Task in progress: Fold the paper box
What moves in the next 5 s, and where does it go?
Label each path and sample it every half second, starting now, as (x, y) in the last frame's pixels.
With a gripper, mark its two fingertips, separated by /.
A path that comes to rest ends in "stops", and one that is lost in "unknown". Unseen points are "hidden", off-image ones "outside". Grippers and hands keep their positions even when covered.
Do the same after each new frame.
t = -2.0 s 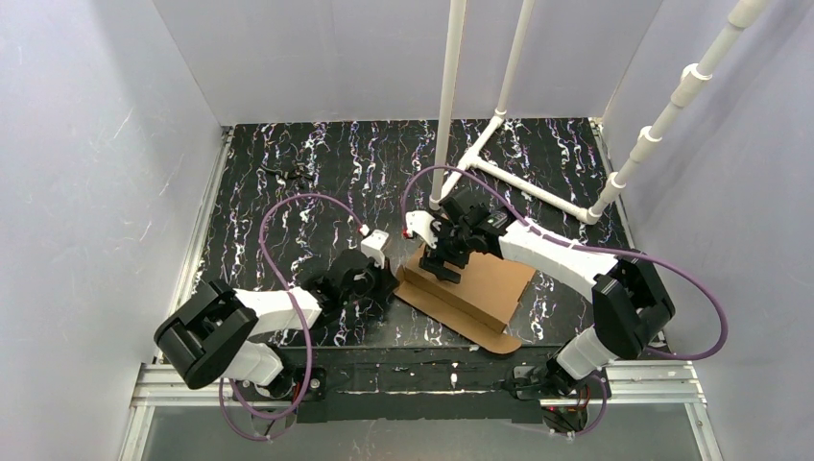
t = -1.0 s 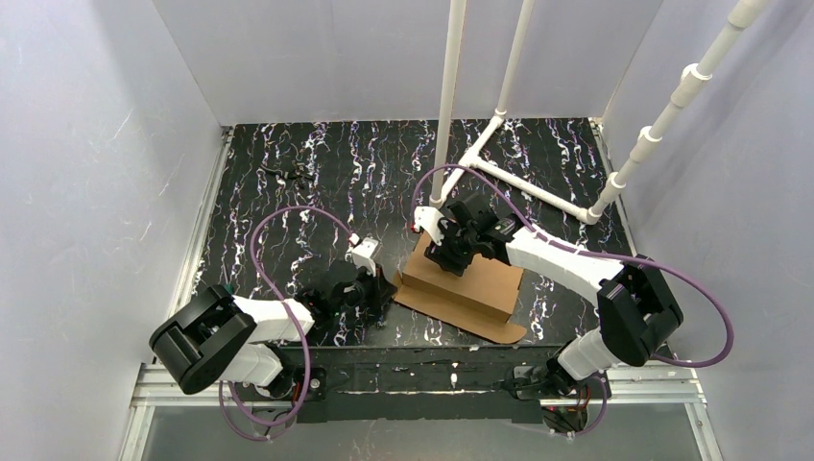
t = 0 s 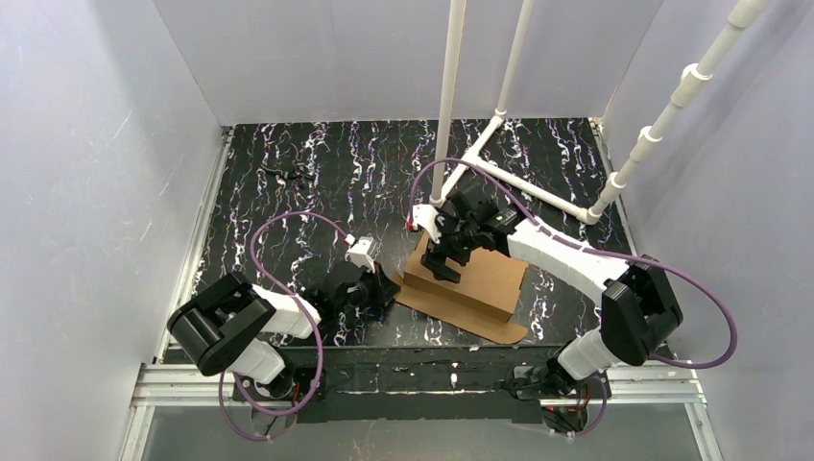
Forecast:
brown cardboard box: (462, 285) (468, 267) (461, 258) stops
robot's right gripper: (435, 277)/(443, 245) (455, 285)/(460, 250) (458, 278)/(464, 247) (455, 277)/(462, 247) stops

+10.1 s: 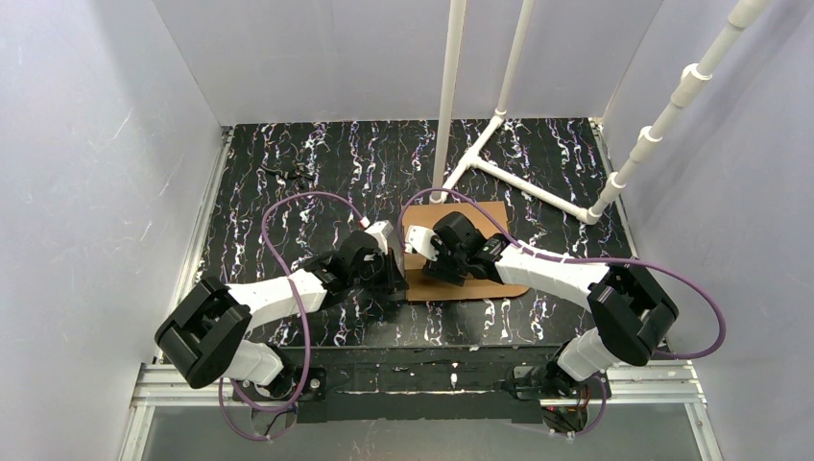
brown cardboard box: (459, 251) (458, 250) (458, 252) (458, 252) (458, 252) (444, 265) (426, 279) stops
robot's left gripper: (408, 286)/(409, 286) (406, 280)/(407, 280) (410, 266)/(416, 264) (383, 245)/(389, 243) (386, 267)/(387, 267) (389, 285)/(390, 284) (383, 317)/(384, 316) (365, 279)/(392, 285) (375, 279)/(389, 314) (387, 289)/(387, 330) (396, 291)/(395, 333)
robot's right gripper: (449, 272)/(457, 245) (448, 272)/(456, 245) (452, 283)/(460, 249) (507, 230)/(523, 217) (514, 233)/(515, 233) (487, 238)/(488, 237) (459, 237)/(467, 225) (503, 246)/(527, 230) (495, 271)/(512, 268) (494, 265)/(503, 266) (496, 265)/(505, 264)

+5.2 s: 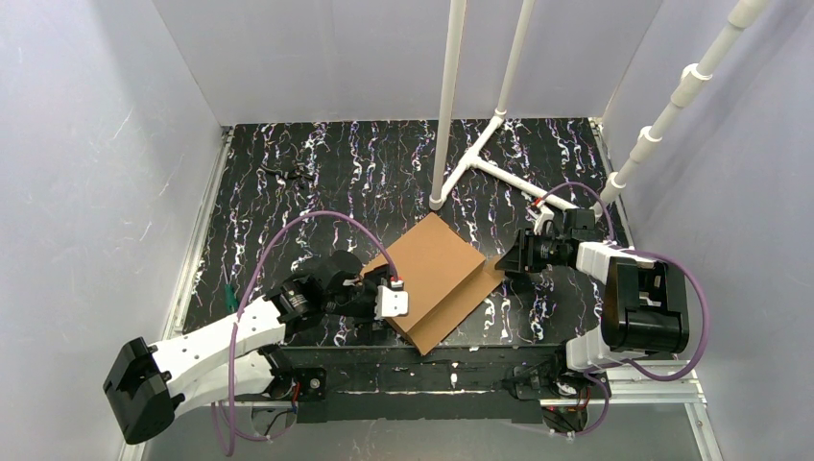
robot's right gripper: (496, 265)/(505, 265) (495, 265)/(498, 265) (491, 263)/(493, 262) (488, 265)/(488, 265) (486, 266)/(486, 266) stops

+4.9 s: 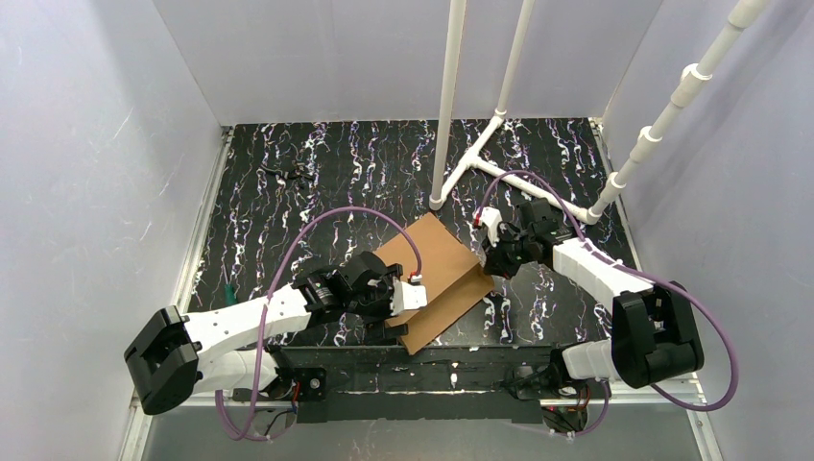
robot's left gripper: (393, 292)/(396, 331) (393, 292)/(397, 331) (393, 291)/(397, 330) (395, 274)/(409, 310) (370, 247)/(395, 254) (376, 254)/(398, 259) (377, 256)/(396, 260) stops
robot's right gripper: (484, 271)/(484, 271) (484, 269)/(484, 269) (481, 265)/(481, 265) (479, 265)/(479, 265) (478, 265)/(478, 265) (476, 262)/(476, 262) (473, 257)/(473, 257) (468, 250)/(468, 250) (473, 254)/(482, 240) (479, 261)/(483, 252) (475, 259)/(475, 259)

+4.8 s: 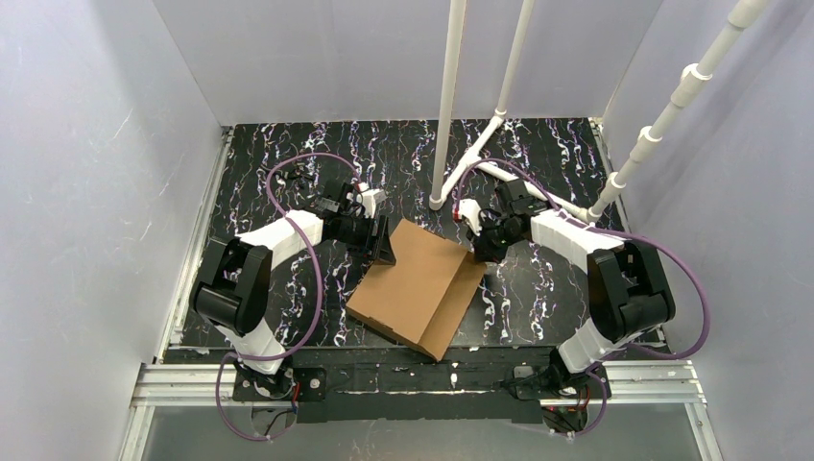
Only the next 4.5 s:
brown cardboard box: (417, 288) (420, 285) (420, 285) (419, 285) (418, 284) (427, 276) (430, 274) (431, 274) (434, 274) (438, 275)
robot's left gripper: (381, 260)/(395, 261) (384, 259)/(398, 259) (356, 233)/(378, 229) (342, 272)/(350, 267) (362, 288)/(364, 287) (370, 270)/(374, 268) (358, 273)/(362, 271) (385, 262)/(388, 260) (350, 282)/(371, 266) (357, 301)/(371, 289)
robot's right gripper: (475, 259)/(475, 259) (467, 247)/(467, 247) (473, 237)/(483, 215) (496, 269)/(496, 269) (473, 258)/(473, 258) (481, 235)/(483, 234) (473, 227)/(474, 227) (457, 226)/(458, 225) (498, 243)/(506, 236) (507, 260)/(508, 260)

